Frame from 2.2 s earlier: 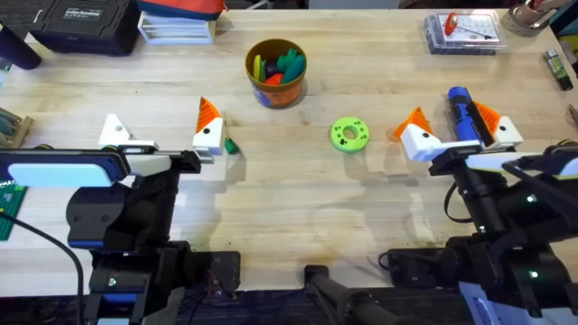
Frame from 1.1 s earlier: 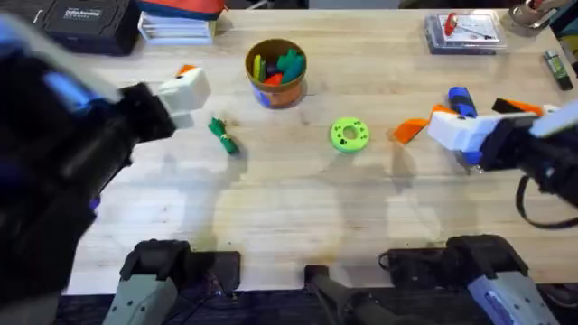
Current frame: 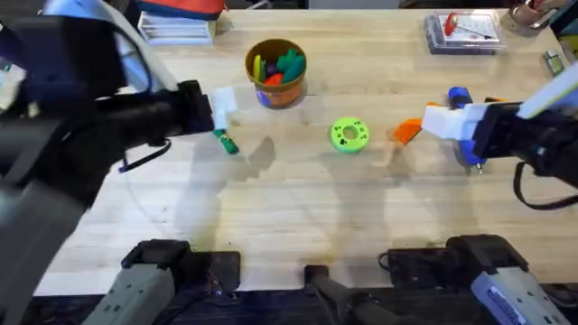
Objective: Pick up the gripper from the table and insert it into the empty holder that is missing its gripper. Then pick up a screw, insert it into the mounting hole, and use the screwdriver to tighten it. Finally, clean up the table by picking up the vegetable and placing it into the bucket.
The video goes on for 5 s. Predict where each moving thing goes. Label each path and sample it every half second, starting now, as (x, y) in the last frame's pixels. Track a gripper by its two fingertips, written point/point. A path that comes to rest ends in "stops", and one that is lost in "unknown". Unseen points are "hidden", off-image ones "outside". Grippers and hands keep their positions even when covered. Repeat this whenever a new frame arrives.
left gripper: (135, 97)/(223, 105) (134, 72)/(232, 84) (128, 45)/(236, 63) (141, 45)/(250, 73) (180, 76)/(278, 116) (197, 93)/(285, 132) (215, 111)/(292, 147) (224, 119)/(296, 156) (231, 123)/(301, 165) stops
right gripper: (427, 104)/(486, 99) (432, 101)/(493, 95) (435, 99)/(498, 93) (435, 99)/(498, 93) (435, 99)/(498, 93) (435, 99)/(498, 93) (435, 99)/(498, 93) (435, 99)/(498, 93) (433, 103)/(493, 99) (422, 107)/(463, 94) (410, 118)/(439, 109)

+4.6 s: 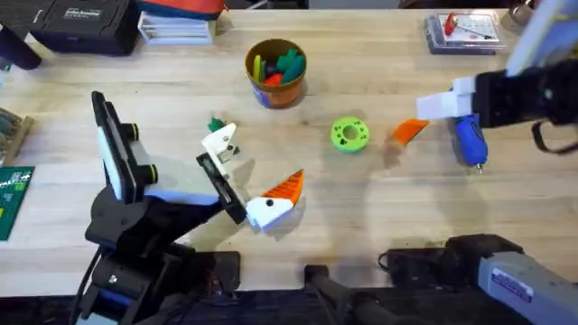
orange gripper finger: (409, 130) (409, 131) (409, 132) (417, 124) (446, 106) (416, 112) (340, 135) (291, 144) (277, 143) stops
left gripper: (235, 124)/(303, 169) (235, 124)/(303, 169) (235, 124)/(303, 169) (235, 124)/(303, 169) (235, 124)/(303, 169) (241, 128)/(306, 178) (251, 136)/(310, 194) stops
right gripper: (419, 108)/(456, 93) (408, 120)/(435, 113) (397, 132)/(414, 134) (406, 124)/(416, 130) (439, 103)/(444, 112) (410, 109)/(416, 120) (335, 134)/(347, 144) (288, 144)/(302, 154) (275, 141)/(288, 153) stops

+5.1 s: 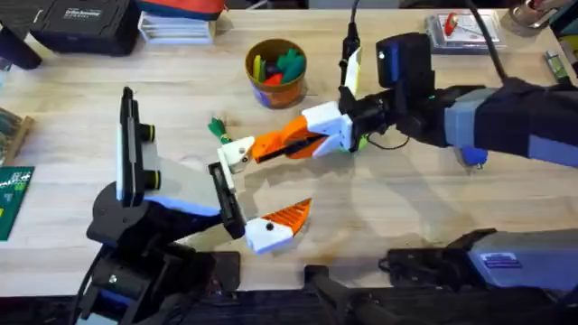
orange gripper finger: (274, 144) (266, 146) (257, 143) (254, 141) (255, 142) (251, 141) (260, 143) (255, 145) (250, 147) stops
left gripper: (254, 137)/(312, 198) (251, 137)/(311, 192) (244, 133)/(305, 182) (241, 130)/(304, 177) (242, 130)/(304, 179) (238, 127)/(302, 173) (247, 133)/(308, 187) (245, 132)/(307, 184) (244, 132)/(306, 181) (241, 130)/(305, 179) (239, 128)/(303, 176)
right gripper: (272, 142)/(284, 154) (264, 144)/(276, 155) (255, 141)/(268, 152) (251, 139)/(265, 150) (252, 139)/(266, 151) (249, 140)/(261, 153) (258, 139)/(272, 153) (249, 142)/(263, 154) (240, 145)/(254, 155) (236, 146)/(251, 155) (233, 146)/(248, 154)

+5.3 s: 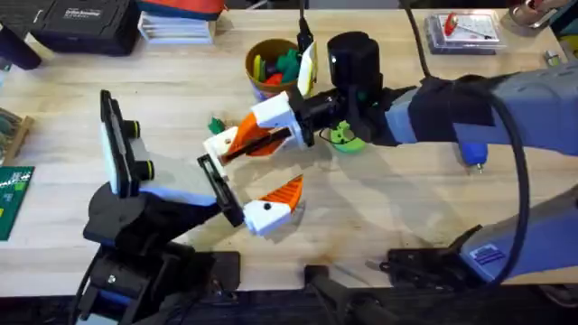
orange gripper finger: (245, 145) (258, 152) stops
left gripper: (238, 127)/(303, 174) (284, 148)/(311, 194) (287, 153)/(312, 200) stops
right gripper: (230, 146)/(246, 153) (236, 123)/(252, 144) (266, 102)/(286, 122) (317, 125)/(338, 132) (322, 152)/(339, 141) (324, 151)/(343, 139) (331, 148)/(345, 140) (339, 147)/(347, 142) (340, 139)/(345, 137) (320, 110)/(326, 109) (273, 105)/(279, 106)

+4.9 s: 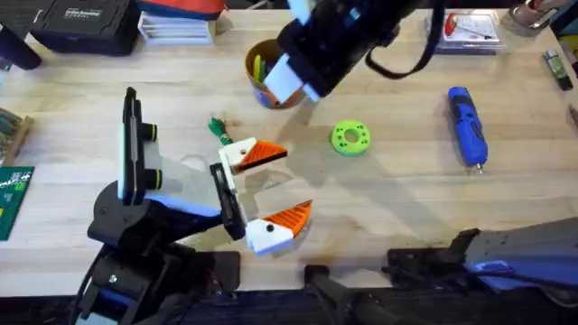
orange gripper finger: (261, 154) (261, 154) (261, 154) (261, 153) (261, 153) (261, 153) (261, 153) (261, 153) (263, 155) (273, 176) (273, 176)
small black screw: hidden hidden hidden hidden hidden (243, 147) (243, 145) (243, 145) (244, 148) (252, 175) (252, 175)
left gripper: (287, 153)/(312, 200) (288, 152)/(312, 200) (288, 152)/(312, 201) (288, 152)/(312, 201) (287, 152)/(312, 201) (288, 152)/(312, 201) (288, 152)/(312, 201) (288, 152)/(312, 201) (289, 154)/(310, 199) (299, 173)/(300, 176) (299, 173)/(300, 176)
right gripper: (276, 101)/(283, 102) (260, 122)/(266, 123) (243, 144)/(249, 145) (236, 154)/(240, 146) (229, 165)/(230, 141) (242, 138)/(250, 106) (249, 135)/(263, 94) (315, 165)/(356, 132) (334, 224)/(351, 162) (328, 223)/(344, 163) (350, 173)/(382, 136)

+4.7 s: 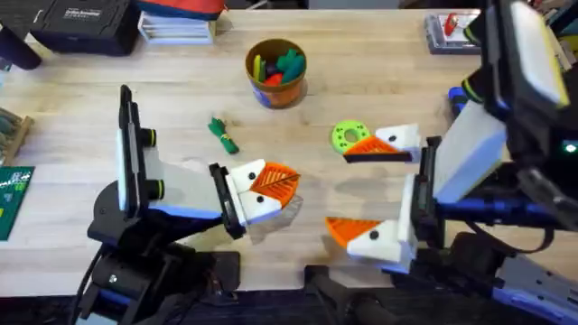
blue electric screwdriver: (468, 128) (468, 128) (468, 128) (468, 128) (468, 128) (465, 132) (491, 113) (488, 106) (397, 65) (315, 50) (271, 62)
right gripper: (325, 217)/(343, 157) (366, 144)/(408, 123) (417, 108)/(456, 97) (438, 106)/(480, 100) (436, 118)/(480, 113) (441, 118)/(475, 119) (474, 92)/(499, 96) (471, 83)/(498, 82) (385, 48)/(417, 37) (298, 20)/(332, 0) (248, 44)/(281, 19)

